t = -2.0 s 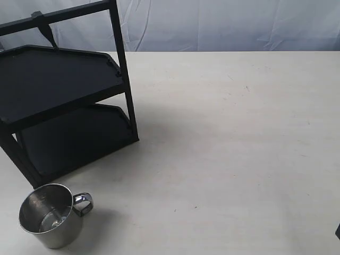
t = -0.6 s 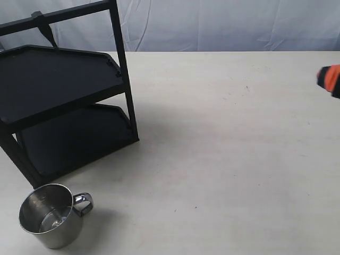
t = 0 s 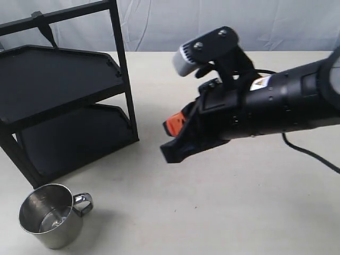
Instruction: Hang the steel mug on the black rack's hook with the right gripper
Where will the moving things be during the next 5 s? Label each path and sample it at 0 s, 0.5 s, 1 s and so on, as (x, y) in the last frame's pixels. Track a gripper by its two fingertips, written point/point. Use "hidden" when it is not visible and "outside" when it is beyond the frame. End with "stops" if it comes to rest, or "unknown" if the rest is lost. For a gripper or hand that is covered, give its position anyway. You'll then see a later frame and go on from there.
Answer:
robot's right gripper: (168, 128)/(168, 128) (79, 182)/(79, 182) (32, 227)/(44, 202) (21, 252)/(33, 212) (45, 218)/(45, 216) (73, 209)/(74, 208) (87, 206)/(87, 205) (88, 214)/(88, 214) (80, 205)/(80, 205) (89, 204)/(98, 187) (68, 210)/(93, 194)

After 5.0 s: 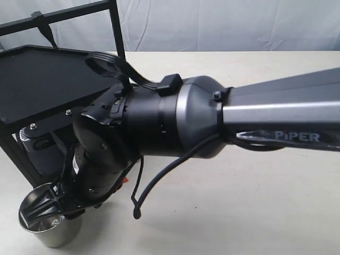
steel mug: (52, 215) (52, 215) (52, 217) (59, 223) (74, 194) (51, 116) (43, 86) (42, 81) (64, 81) (74, 77) (72, 79)
robot's right gripper: (68, 210)/(93, 194) (53, 213)/(87, 199) (58, 216)/(88, 205) (75, 213)/(78, 212) (100, 177)/(102, 175) (60, 103)/(62, 101) (58, 80)/(59, 78) (56, 64)/(57, 63) (79, 63)/(80, 62) (91, 60)/(91, 59) (70, 54)/(71, 53)

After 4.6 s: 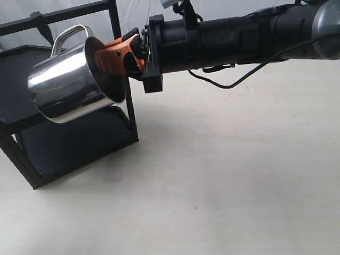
steel mug: (76, 76) (71, 80) (66, 83) (62, 87) (61, 88) (67, 91) (74, 88) (78, 84) (79, 84) (76, 84) (76, 84)
robot's right gripper: (89, 62)/(89, 61) (72, 59)/(73, 58) (73, 63)/(74, 62) (76, 72)/(76, 71) (75, 73)/(75, 72) (74, 77)/(78, 70) (81, 72)/(85, 66) (88, 68)/(92, 63) (87, 62)/(91, 57) (88, 67)/(92, 61) (89, 64)/(93, 59)

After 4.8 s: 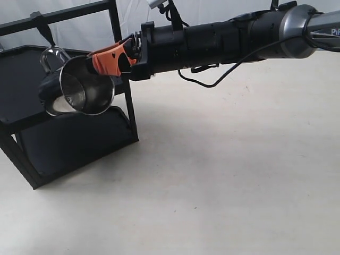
robot's right gripper: (89, 66)/(93, 61) (91, 62)/(96, 58) (89, 62)/(94, 58) (87, 65)/(96, 59) (86, 67)/(95, 60) (87, 72)/(95, 65) (98, 64)/(105, 56) (136, 57)/(136, 57) (214, 75)/(214, 75) (308, 30)/(308, 30) outside

